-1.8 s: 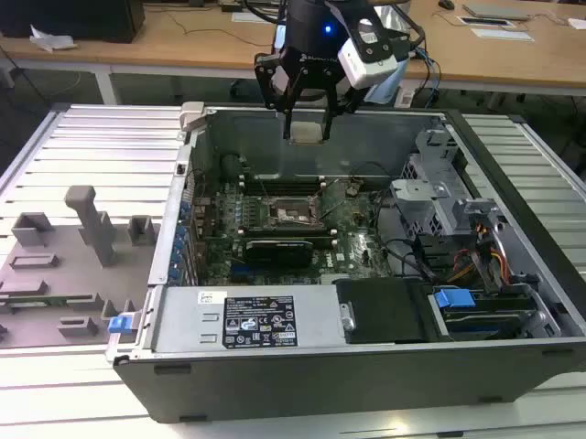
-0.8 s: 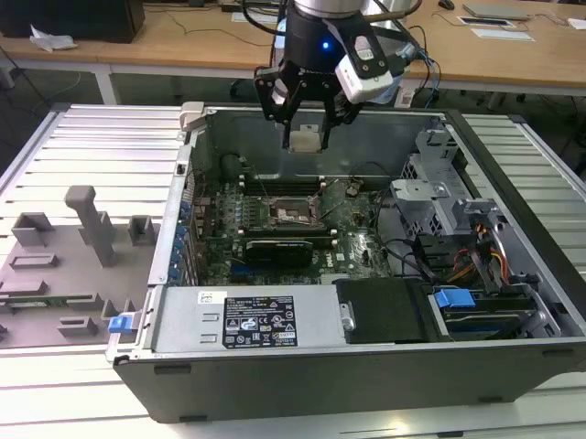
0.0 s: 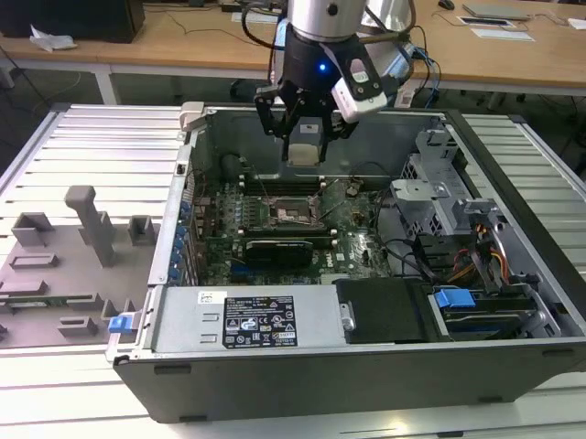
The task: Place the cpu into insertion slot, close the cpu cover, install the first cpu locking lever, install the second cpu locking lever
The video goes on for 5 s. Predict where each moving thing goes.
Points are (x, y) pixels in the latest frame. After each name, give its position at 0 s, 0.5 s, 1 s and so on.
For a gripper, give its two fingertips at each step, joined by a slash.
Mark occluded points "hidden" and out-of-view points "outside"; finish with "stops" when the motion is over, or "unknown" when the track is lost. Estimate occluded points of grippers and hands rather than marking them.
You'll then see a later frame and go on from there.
square silver CPU: (303, 155) (303, 160) (303, 165) (304, 168) (304, 170) (305, 171) (306, 173) (306, 175) (306, 178) (306, 181) (306, 185)
gripper: (319, 160)/(288, 159) (318, 169)/(288, 167) (319, 171)/(289, 167) (321, 175)/(291, 168) (321, 178)/(293, 168) (321, 180)/(295, 169) (322, 182)/(297, 169) (321, 185)/(299, 170) (321, 188)/(302, 172) (320, 194)/(305, 175) (318, 198)/(308, 178)

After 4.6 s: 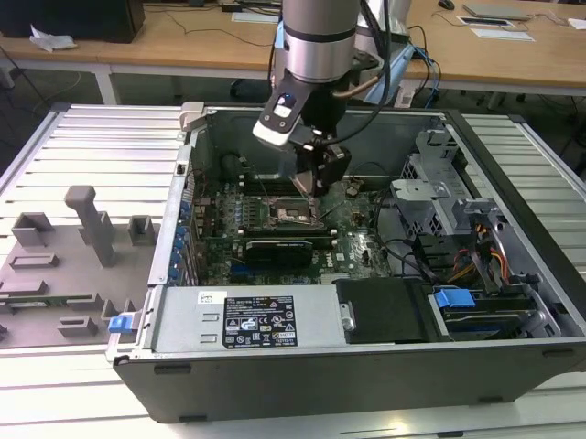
square silver CPU: (306, 182) (306, 185) (306, 188) (307, 192) (306, 195) (305, 198) (303, 200) (300, 202) (297, 204) (294, 206) (292, 208)
gripper: (319, 195)/(305, 176) (318, 199)/(309, 179) (315, 202)/(311, 182) (314, 205)/(310, 185) (311, 211)/(307, 190) (310, 212)/(307, 192) (309, 214)/(305, 194) (305, 214)/(302, 194) (301, 215)/(298, 196) (296, 219)/(294, 199) (294, 221)/(292, 202)

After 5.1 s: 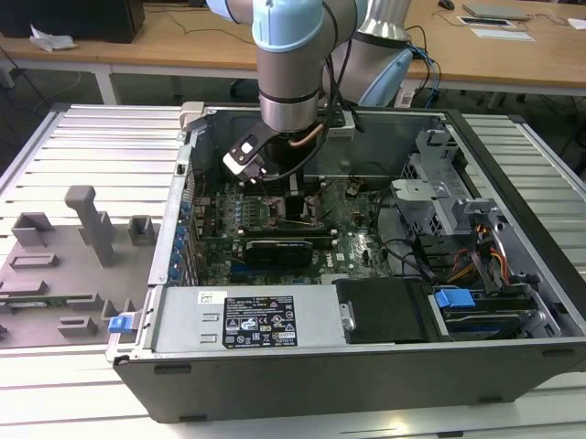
gripper: (294, 221)/(292, 202) (294, 222)/(292, 203) (294, 222)/(292, 204) (294, 223)/(292, 204) (294, 223)/(292, 204) (294, 225)/(291, 200) (294, 221)/(292, 197) (294, 219)/(292, 194) (294, 216)/(292, 200) (293, 208)/(293, 208) (294, 208)/(294, 208)

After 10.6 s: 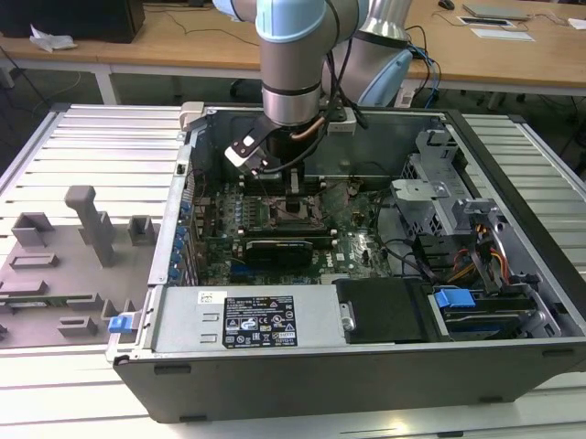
gripper: (294, 211)/(294, 211) (294, 212)/(294, 211) (294, 206)/(294, 206) (296, 195)/(296, 195) (296, 188)/(296, 187) (296, 187)/(296, 187) (296, 187)/(296, 187) (296, 187)/(296, 186) (297, 185)/(297, 185) (299, 185)/(299, 185) (306, 185)/(306, 185)

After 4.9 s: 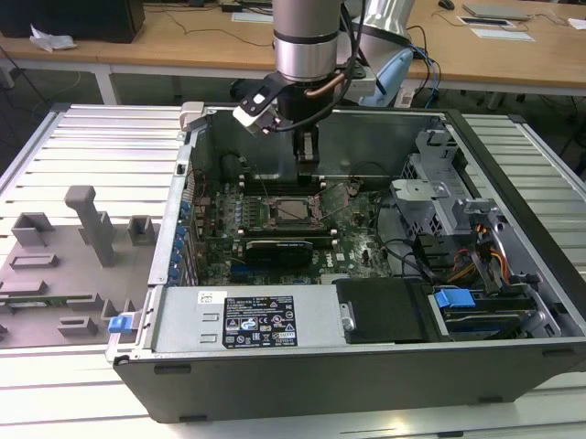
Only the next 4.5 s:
gripper: (305, 185)/(305, 185) (311, 185)/(310, 185) (317, 185)/(317, 185) (326, 185)/(325, 185) (334, 185)/(334, 185) (348, 185)/(348, 185) (357, 185)/(357, 185) (362, 187)/(361, 187) (361, 192)/(361, 192) (360, 196)/(360, 196)

